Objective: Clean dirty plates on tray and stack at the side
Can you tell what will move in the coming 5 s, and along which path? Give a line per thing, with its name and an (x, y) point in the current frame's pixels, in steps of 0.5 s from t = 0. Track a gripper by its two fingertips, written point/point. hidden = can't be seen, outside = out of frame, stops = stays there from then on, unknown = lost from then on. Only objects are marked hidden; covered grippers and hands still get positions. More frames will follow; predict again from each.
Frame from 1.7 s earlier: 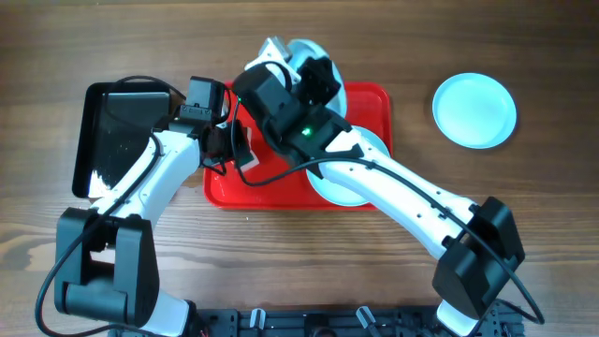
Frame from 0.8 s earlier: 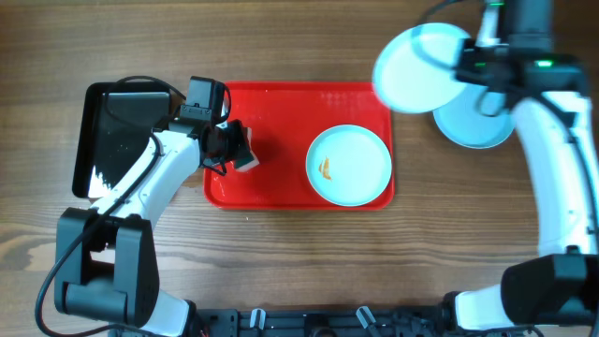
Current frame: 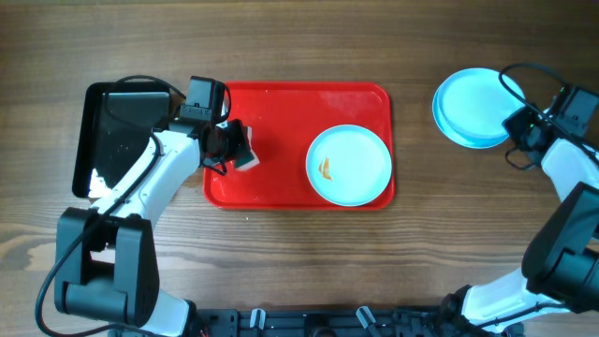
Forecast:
light blue plate: (348, 165) (348, 165) (348, 165) (345, 163) (319, 162) (287, 163) (286, 161) (282, 154) stops
green and pink sponge: (243, 149) (244, 147) (245, 145) (245, 144) (252, 147) (261, 151) (261, 153) (270, 153) (277, 151) stops
robot's left gripper: (238, 145)/(239, 145) (239, 145)/(239, 145) (239, 142)/(239, 142) (239, 142)/(239, 142) (242, 139)/(243, 139) (258, 149)/(258, 149) (254, 151)/(254, 151) (279, 149)/(279, 149) (243, 142)/(243, 142) (273, 138)/(273, 138) (268, 146)/(268, 146)
robot's right gripper: (520, 123)/(521, 124) (512, 114)/(519, 123) (363, 142)/(391, 138) (360, 138)/(381, 129) (335, 145)/(336, 144) (331, 148)/(346, 146) (322, 163)/(323, 163) (318, 150)/(318, 150) (318, 152)/(319, 152) stops

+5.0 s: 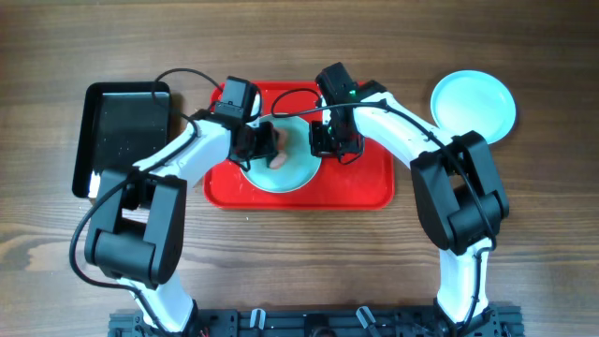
light blue plate: (280, 154) (280, 155) (280, 156) (279, 153) (277, 149) (280, 151) (283, 153) (284, 154) (292, 149) (327, 127) (346, 105)
green and pink sponge: (276, 147) (252, 142) (247, 149) (258, 160) (254, 156) (265, 159) (275, 163) (261, 148) (243, 133) (236, 135) (242, 140)
robot's left gripper: (268, 146)/(268, 146) (227, 146)/(227, 146) (264, 150)/(264, 150) (242, 159)/(242, 159) (232, 135)/(232, 135) (224, 122)/(224, 122) (280, 161)/(280, 161) (245, 133)/(245, 133) (242, 111)/(242, 111) (233, 132)/(233, 131) (244, 143)/(244, 143)
robot's right gripper: (319, 155)/(320, 155) (319, 158)/(319, 158) (320, 157)/(321, 157) (320, 157)/(320, 157) (316, 156)/(316, 156) (323, 157)/(324, 157) (323, 157)/(324, 157) (324, 158)/(324, 158) (325, 158)/(325, 158) (380, 109)/(380, 109) (398, 79)/(398, 79)

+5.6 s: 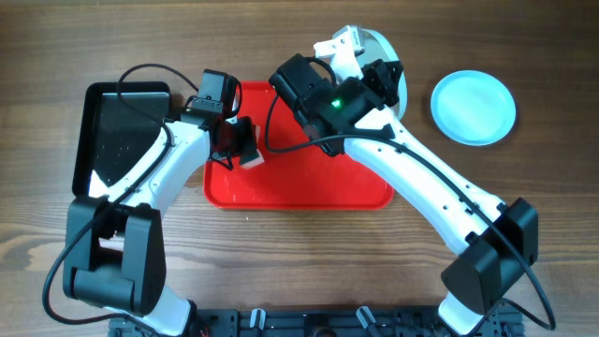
light blue plate: (369, 79) (349, 91) (337, 95) (325, 98) (349, 103) (405, 87) (431, 91) (467, 102) (478, 100) (474, 105) (473, 107)
green and pink sponge: (249, 146) (249, 144) (249, 144) (249, 144) (249, 144) (249, 144) (249, 145) (249, 145) (250, 145) (250, 146) (176, 127)
robot's left gripper: (245, 142)/(245, 142) (245, 139)/(245, 139) (245, 139)/(245, 139) (245, 140)/(245, 140) (245, 140)/(245, 140) (245, 140)/(245, 140) (245, 141)/(245, 141) (245, 141)/(245, 141) (246, 141)/(246, 141) (246, 141)/(246, 141) (215, 134)/(215, 134)
robot's right gripper: (398, 65)/(398, 65) (374, 77)/(374, 77) (366, 82)/(366, 82) (355, 86)/(355, 86) (357, 86)/(357, 86) (444, 92)/(444, 92) (446, 119)/(446, 119) (487, 129)/(487, 129) (494, 126)/(494, 127) (498, 115)/(501, 123) (450, 81)/(474, 118)

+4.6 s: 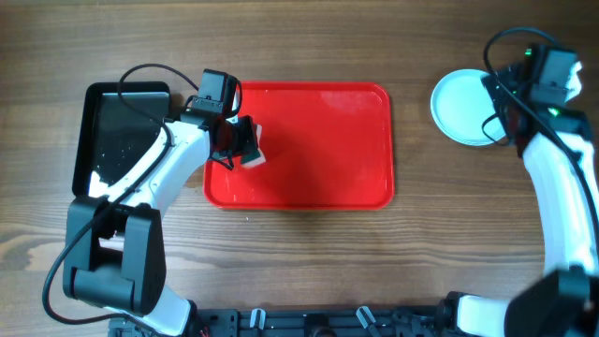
green and pink sponge: (250, 146) (158, 123) (127, 138) (123, 144) stops
robot's left gripper: (246, 142)/(246, 142) (173, 113)/(173, 113) (105, 139)/(127, 123) (86, 147)/(127, 114) (86, 147)/(127, 114) (86, 147)/(128, 114) (86, 147)/(128, 114) (86, 147)/(128, 114) (86, 148)/(127, 114) (148, 185)/(188, 168) (169, 180)/(213, 180)
robot's right gripper: (500, 75)/(516, 109) (449, 84)/(473, 122) (437, 87)/(460, 123) (421, 176)/(465, 193) (439, 174)/(482, 202) (428, 173)/(465, 174) (424, 172)/(473, 169) stops

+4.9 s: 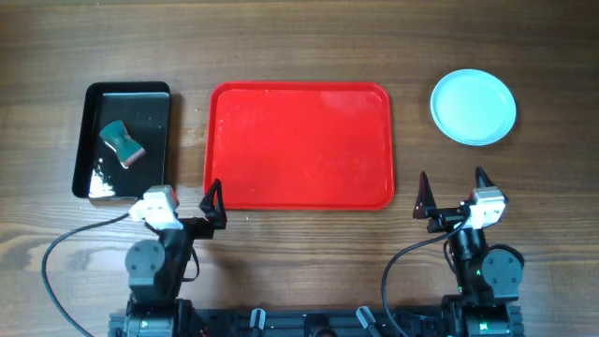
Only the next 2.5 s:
robot's left gripper: (172, 183)/(215, 182) (159, 180)/(205, 177) (146, 182)/(191, 174) stops

